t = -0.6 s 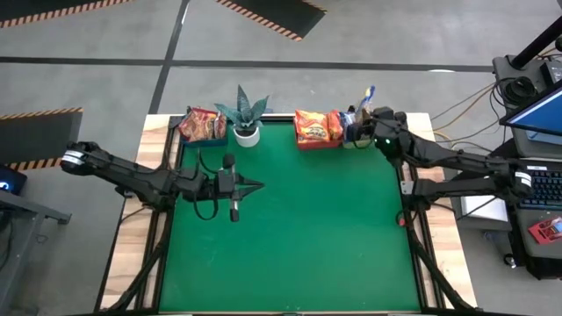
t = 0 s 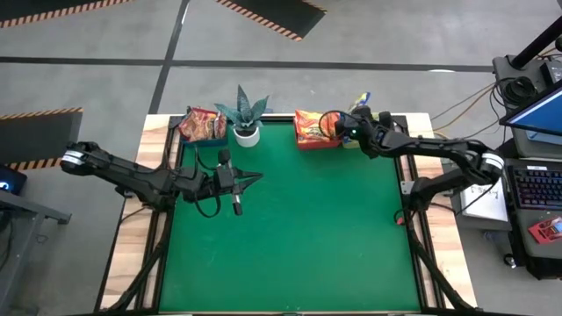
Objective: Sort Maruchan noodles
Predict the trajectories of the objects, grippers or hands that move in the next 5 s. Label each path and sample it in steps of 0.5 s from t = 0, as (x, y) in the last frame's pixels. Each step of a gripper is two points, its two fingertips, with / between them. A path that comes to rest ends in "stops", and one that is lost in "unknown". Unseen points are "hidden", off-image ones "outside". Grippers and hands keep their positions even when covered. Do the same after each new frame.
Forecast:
robot's left gripper: (262, 174)/(262, 174) (262, 174)/(262, 174) (261, 173)/(261, 173) (261, 173)/(261, 173) (239, 168)/(239, 168) (220, 167)/(220, 167) (218, 172)/(218, 172) (220, 173)/(220, 173) (220, 173)/(220, 173) stops
robot's right gripper: (357, 111)/(357, 111) (360, 115)/(364, 114) (356, 94)/(364, 92) (356, 111)/(356, 111) (350, 120)/(350, 120) (350, 154)/(350, 153) (357, 160)/(357, 160) (364, 145)/(365, 145) (365, 150)/(365, 150) (359, 159)/(359, 159) (357, 163)/(357, 163)

